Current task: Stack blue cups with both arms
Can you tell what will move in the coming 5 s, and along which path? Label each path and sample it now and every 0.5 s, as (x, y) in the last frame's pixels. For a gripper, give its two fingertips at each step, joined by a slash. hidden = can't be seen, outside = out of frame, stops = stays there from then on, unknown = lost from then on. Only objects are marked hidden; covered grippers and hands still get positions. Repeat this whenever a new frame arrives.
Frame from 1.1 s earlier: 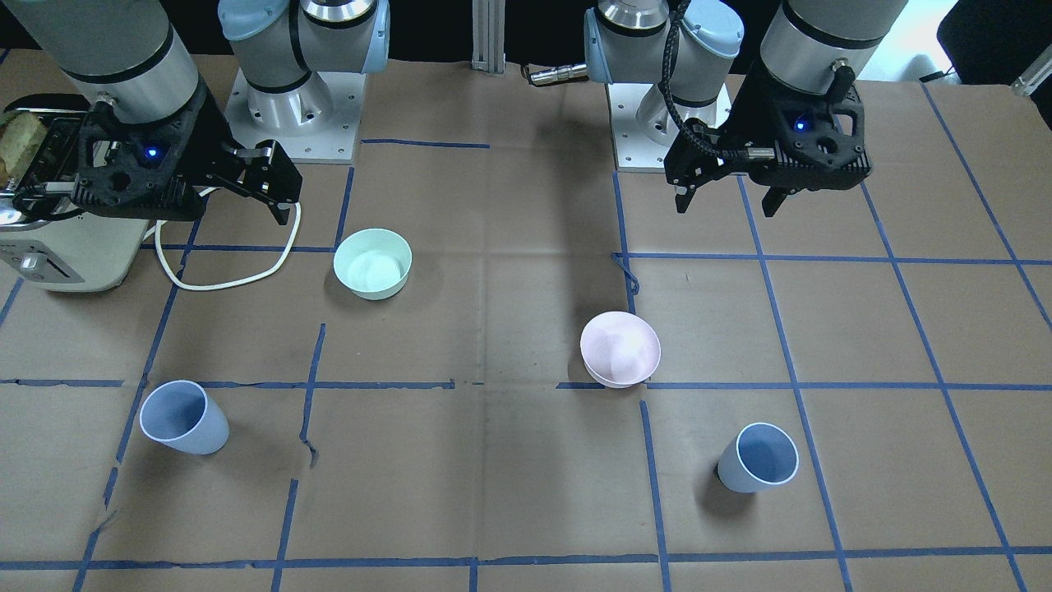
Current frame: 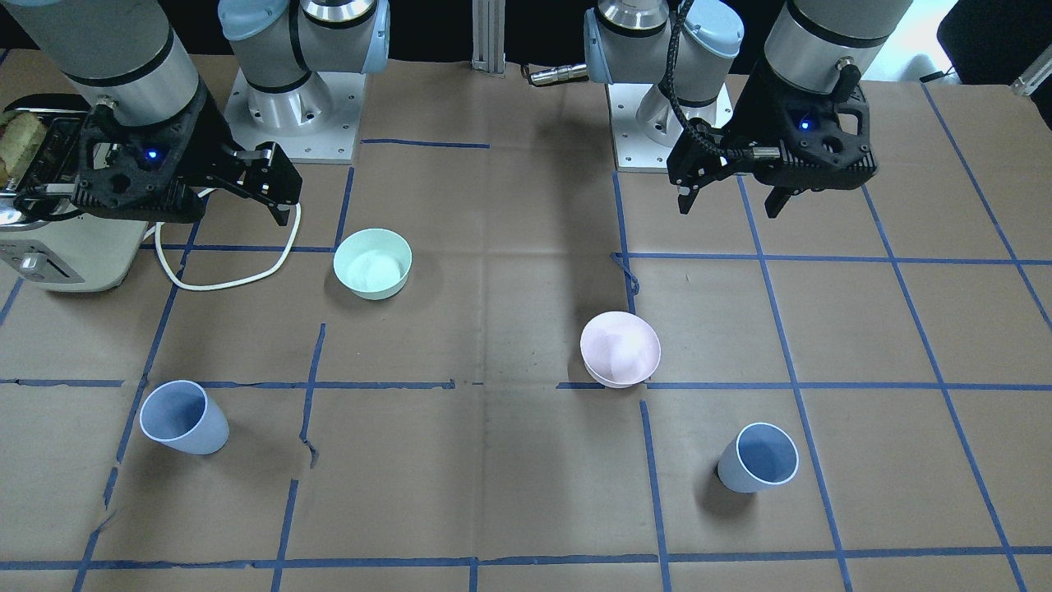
blue cup: (758, 457) (758, 457) (758, 457) (758, 457) (758, 457) (737, 457) (707, 457) (660, 458) (551, 461) (484, 462) (478, 462)
blue cup: (184, 418) (184, 418) (184, 418) (184, 418) (184, 418) (184, 416) (184, 414) (176, 403) (137, 358) (116, 326) (135, 323)
robot's left gripper: (766, 214)/(686, 210) (786, 252)/(708, 250) (784, 373)/(708, 372) (769, 444)/(702, 445) (755, 463)/(694, 465) (732, 468)/(710, 469) (726, 470)/(722, 470) (630, 474)/(626, 474) (485, 470)/(482, 470) (463, 457)/(447, 456) (498, 434)/(433, 431)
robot's right gripper: (283, 221)/(199, 216) (242, 257)/(156, 250) (127, 343)/(34, 340) (98, 394)/(8, 397) (152, 405)/(76, 408) (175, 402)/(103, 405) (167, 402)/(136, 403) (143, 408)/(140, 408) (87, 375)/(84, 375) (70, 307)/(66, 307) (82, 305)/(78, 305)

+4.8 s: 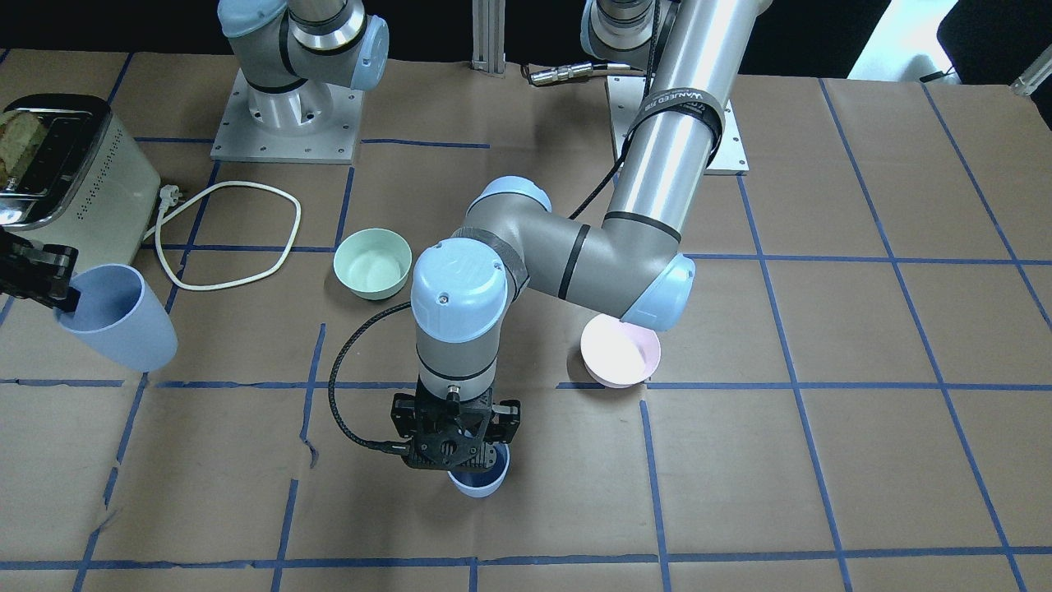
blue cup: (117, 316) (167, 337) (269, 373) (374, 410) (472, 444) (473, 448) stops
robot's left gripper: (482, 447)/(432, 445) (546, 393)/(470, 390) (646, 304)/(565, 298) (705, 247)/(624, 244) (727, 229)/(647, 229) stops
robot's right gripper: (73, 304)/(70, 303) (124, 321)/(120, 320) (222, 367)/(218, 367) (353, 416)/(350, 415) (438, 426)/(435, 425) (444, 422)/(441, 421) (447, 431)/(443, 430) (457, 432)/(418, 419) (394, 360)/(309, 340) (279, 257)/(189, 242) (284, 236)/(202, 223)

